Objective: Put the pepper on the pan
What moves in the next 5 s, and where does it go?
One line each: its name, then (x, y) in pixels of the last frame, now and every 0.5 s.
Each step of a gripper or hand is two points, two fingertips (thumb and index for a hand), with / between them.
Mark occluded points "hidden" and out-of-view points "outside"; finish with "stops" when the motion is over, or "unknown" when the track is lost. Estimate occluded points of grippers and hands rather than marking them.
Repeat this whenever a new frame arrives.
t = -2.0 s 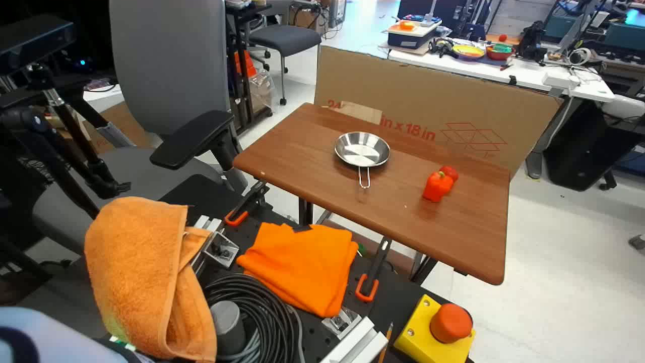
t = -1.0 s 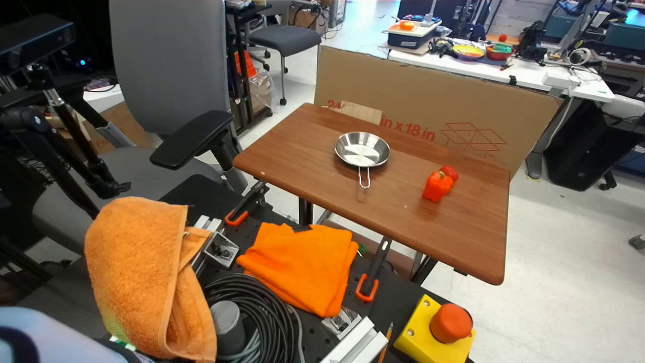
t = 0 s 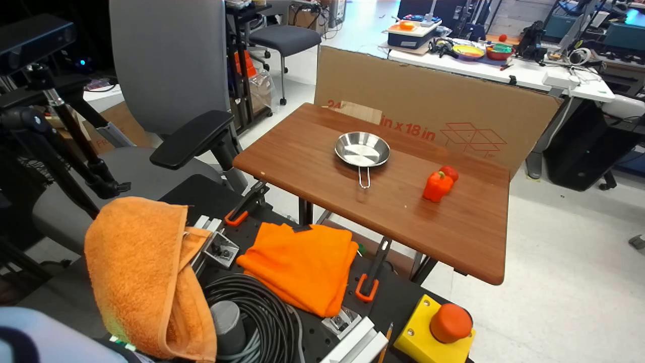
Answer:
human hand: outside outside outside outside outside outside outside (425, 33)/(427, 40) (348, 27)/(344, 35) outside outside

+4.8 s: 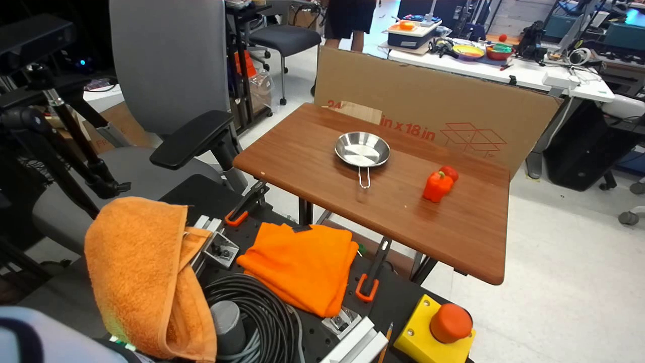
gripper: outside outside outside outside outside outside outside (458, 13)/(383, 22) outside/(427, 10) outside outside

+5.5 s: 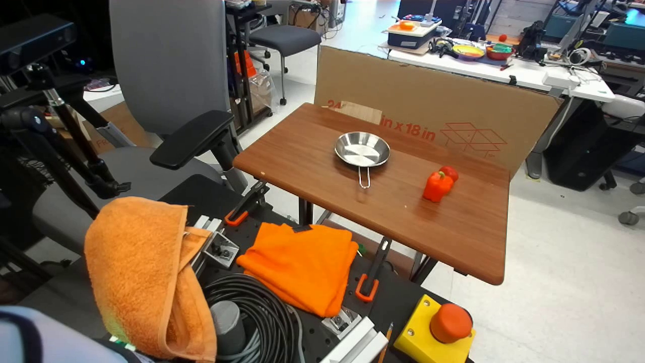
gripper: outside (405, 17)/(344, 25) (412, 35)/(350, 42) (407, 45)/(347, 52) (402, 46)/(344, 50) (399, 50)/(342, 53) (398, 52)/(341, 55) (399, 49)/(341, 48) (411, 39)/(351, 36) (450, 13)/(382, 7) outside

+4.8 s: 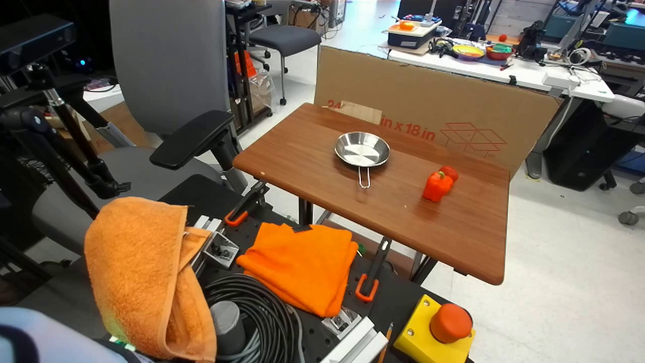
gripper: outside outside (586, 0)/outside (612, 59)/(535, 35) (580, 74)/(513, 50) (542, 112)/(486, 86) (528, 117)/(477, 91) (542, 94)/(493, 67) (541, 95)/(488, 68) (530, 114)/(476, 87) (519, 134)/(466, 108)

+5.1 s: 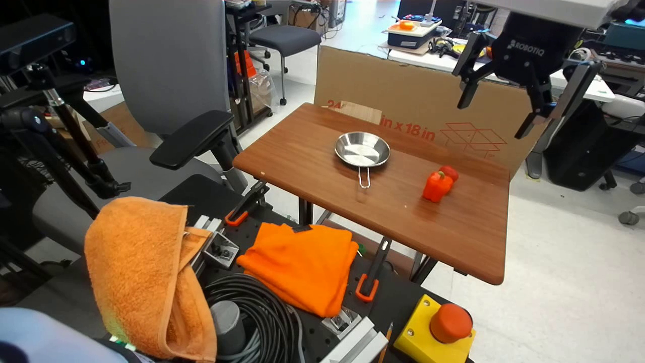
gripper: (518, 136)/(465, 110) (511, 145)/(458, 118) (520, 100)/(463, 76) (526, 79)/(466, 56) (528, 101)/(469, 76) (521, 129)/(465, 102) (522, 153)/(467, 123) (525, 163)/(471, 132) (531, 151)/(476, 122) (548, 109)/(490, 81) (547, 110)/(490, 82)

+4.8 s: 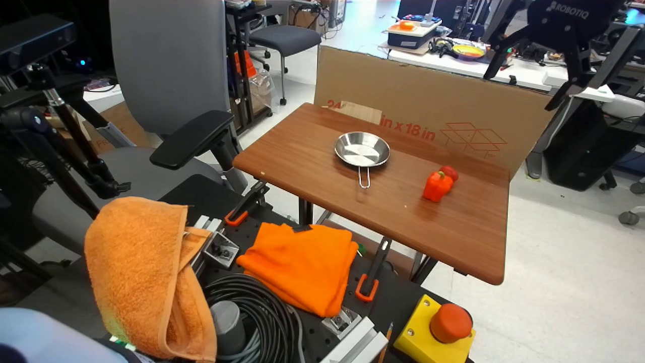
gripper: (549, 108)/(491, 80) (541, 119)/(486, 91) (530, 154)/(479, 124) (529, 169)/(479, 138) (526, 185)/(477, 153) (539, 170)/(487, 140) (548, 144)/(488, 122) (532, 165)/(475, 143) (524, 187)/(468, 165) (520, 204)/(464, 181) (515, 213)/(460, 190)

